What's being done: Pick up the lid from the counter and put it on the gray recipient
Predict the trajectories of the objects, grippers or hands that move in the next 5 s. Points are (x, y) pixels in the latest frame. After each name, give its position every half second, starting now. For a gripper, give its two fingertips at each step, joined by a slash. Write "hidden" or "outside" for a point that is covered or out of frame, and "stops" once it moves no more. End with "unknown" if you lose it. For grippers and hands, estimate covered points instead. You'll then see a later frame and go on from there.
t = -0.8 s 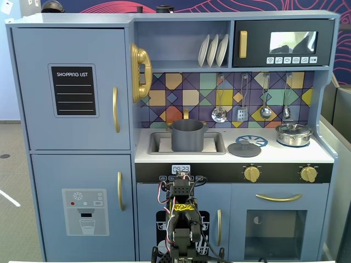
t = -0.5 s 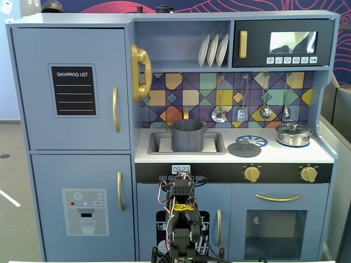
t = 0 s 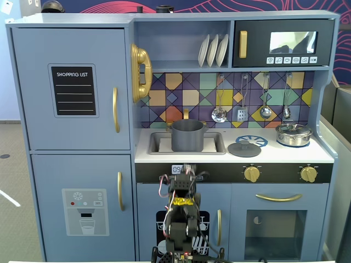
gray round lid: (244, 149) (244, 149) (244, 149) (244, 149) (244, 149) (245, 149) (247, 146) (237, 132) (212, 117) (193, 119) (188, 121)
black robot gripper: (186, 191)/(190, 191) (211, 163)/(221, 161) (231, 141)/(246, 138) (236, 148)/(249, 143) (239, 147)/(252, 145) (242, 145)/(252, 144) (244, 141)/(250, 141) (234, 128)/(241, 127) (208, 113)/(215, 113) (189, 114)/(196, 114) (185, 116)/(192, 116)

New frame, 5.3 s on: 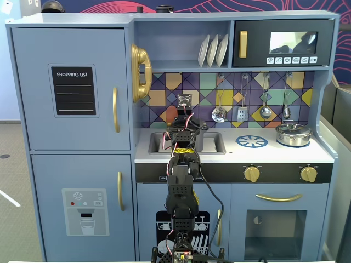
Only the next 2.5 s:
black robot gripper: (184, 118)/(191, 118) (183, 120)/(194, 119) (182, 119)/(196, 116) (180, 124)/(198, 119) (184, 171)/(193, 169) (184, 197)/(188, 197)

